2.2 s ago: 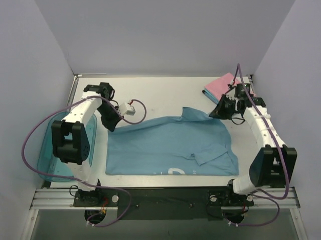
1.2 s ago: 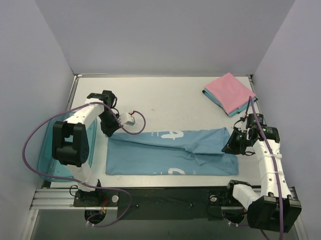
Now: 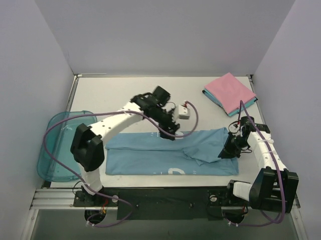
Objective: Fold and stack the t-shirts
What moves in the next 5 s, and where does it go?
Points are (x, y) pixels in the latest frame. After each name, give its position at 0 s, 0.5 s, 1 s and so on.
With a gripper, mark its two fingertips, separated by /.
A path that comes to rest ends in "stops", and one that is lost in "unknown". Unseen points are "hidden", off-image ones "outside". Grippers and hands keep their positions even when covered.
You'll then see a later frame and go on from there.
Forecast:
blue printed t-shirt: (173, 152) (173, 152) (173, 152) (173, 152) (173, 152) (173, 152) (167, 149) (161, 144) (161, 143) (156, 140) (151, 134)
robot's left gripper: (174, 129)/(175, 139) (195, 146)/(197, 153) (197, 146)/(197, 146) (194, 133)/(194, 133) (191, 133)/(191, 133) (186, 124)/(188, 128) (134, 133)/(134, 133) (125, 146)/(126, 148) (113, 138)/(114, 140) (110, 161)/(111, 163) (117, 154)/(118, 156)
robot's right gripper: (218, 157)/(220, 158) (218, 156)/(220, 157) (218, 154)/(220, 155) (219, 140)/(221, 141) (219, 135)/(221, 136) (219, 129)/(220, 129) (214, 134)/(215, 135) (192, 108)/(193, 109) (210, 128)/(211, 128) (196, 113)/(197, 114) (193, 101)/(194, 102)

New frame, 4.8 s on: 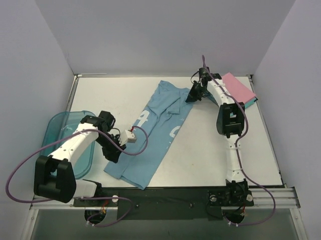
blue printed t-shirt: (151, 134) (151, 134) (158, 131) (159, 130) (159, 130) (160, 131) (161, 133) (163, 122) (164, 115) stops
robot's left gripper: (117, 160)/(118, 162) (114, 156)/(115, 158) (134, 166)/(135, 168) (128, 154)/(129, 161) (133, 168)/(127, 180) (138, 176)/(131, 185) (138, 181)/(138, 181) (147, 145)/(147, 145) (147, 124)/(147, 124) (148, 118)/(148, 118) (148, 115)/(148, 115)
robot's right gripper: (186, 101)/(187, 102) (191, 106)/(192, 107) (181, 91)/(181, 92) (188, 88)/(193, 95) (180, 169)/(194, 174) (173, 175)/(178, 177) (178, 179)/(179, 180) (181, 149)/(183, 150) (182, 123)/(183, 124) (181, 117)/(182, 118) (183, 116)/(184, 117)

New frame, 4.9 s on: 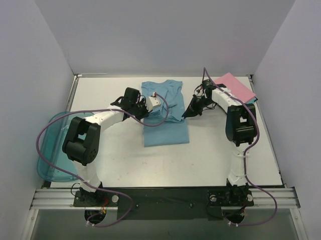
blue printed t-shirt: (164, 113) (165, 113) (165, 113) (165, 113) (165, 113) (166, 113) (167, 113) (168, 113) (168, 113) (168, 113) (169, 118)
robot's left gripper: (148, 115)/(148, 115) (146, 108)/(150, 118) (149, 115)/(150, 118) (148, 117)/(150, 120) (153, 136)/(153, 142) (158, 117)/(159, 118) (150, 113)/(150, 113) (144, 106)/(145, 107) (158, 125)/(159, 134) (155, 140)/(155, 149) (154, 143)/(154, 143)
robot's right gripper: (182, 116)/(183, 117) (186, 113)/(192, 119) (178, 123)/(179, 124) (177, 107)/(178, 108) (193, 118)/(195, 118) (175, 116)/(176, 116) (180, 115)/(181, 116) (185, 115)/(186, 116) (193, 132)/(202, 136) (191, 138)/(199, 142) (190, 140)/(192, 141)

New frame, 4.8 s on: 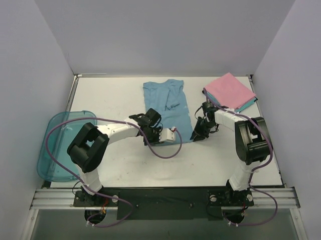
blue printed t-shirt: (168, 113) (171, 126) (168, 140) (164, 145) (166, 139) (167, 132) (169, 128) stops
robot's left gripper: (155, 143)/(154, 145) (151, 145)/(151, 145) (141, 159)/(141, 159) (142, 133)/(142, 133) (145, 122)/(145, 122) (147, 117)/(147, 117) (148, 107)/(151, 110) (152, 111)/(152, 111) (153, 112)/(153, 112) (148, 103)/(151, 104) (147, 129)/(150, 130)
robot's right gripper: (191, 139)/(193, 141) (191, 152)/(193, 152) (189, 165)/(190, 166) (186, 133)/(188, 134) (184, 123)/(185, 124) (184, 119)/(186, 120) (187, 109)/(193, 113) (179, 115)/(180, 115) (181, 109)/(183, 110) (190, 104)/(203, 110) (182, 125)/(189, 131)

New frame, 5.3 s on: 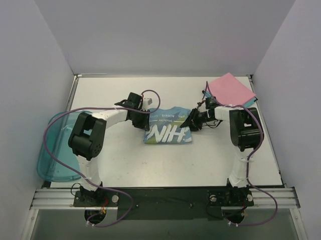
blue printed t-shirt: (169, 126) (167, 121) (171, 121) (179, 119) (183, 109) (185, 95) (190, 83) (202, 80) (212, 81) (222, 81) (225, 87)
robot's left gripper: (147, 129)/(149, 129) (138, 118)/(142, 118) (136, 116)/(140, 117) (135, 116)/(138, 117) (134, 116)/(137, 116) (132, 115)/(136, 116) (131, 115)/(135, 115) (130, 114)/(134, 114) stops
robot's right gripper: (181, 127)/(183, 130) (181, 122)/(182, 123) (186, 125)/(187, 126) (194, 127)/(194, 129) (195, 104)/(197, 104) (193, 88)/(194, 89) (202, 76)/(202, 78) (213, 70)/(213, 71) (219, 60)/(220, 62) (231, 73)/(232, 74) (238, 91)/(239, 92)

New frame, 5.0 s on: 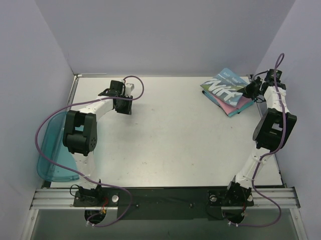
robot's left gripper: (128, 113)/(131, 113) (127, 113)/(130, 113) (126, 112)/(130, 113) (124, 112)/(127, 113) (122, 112)/(126, 113) (122, 111)/(126, 112) (122, 106)/(125, 108) (119, 112)/(125, 115) (112, 128)/(119, 130) (108, 130)/(117, 132) (108, 130)/(116, 131)
robot's right gripper: (238, 92)/(239, 93) (240, 98)/(243, 103) (250, 103)/(254, 108) (246, 95)/(247, 96) (250, 92)/(251, 93) (237, 97)/(238, 97) (233, 110)/(234, 111) (230, 121)/(241, 129) (227, 140)/(239, 147) (231, 136)/(244, 143) (231, 135)/(244, 143)

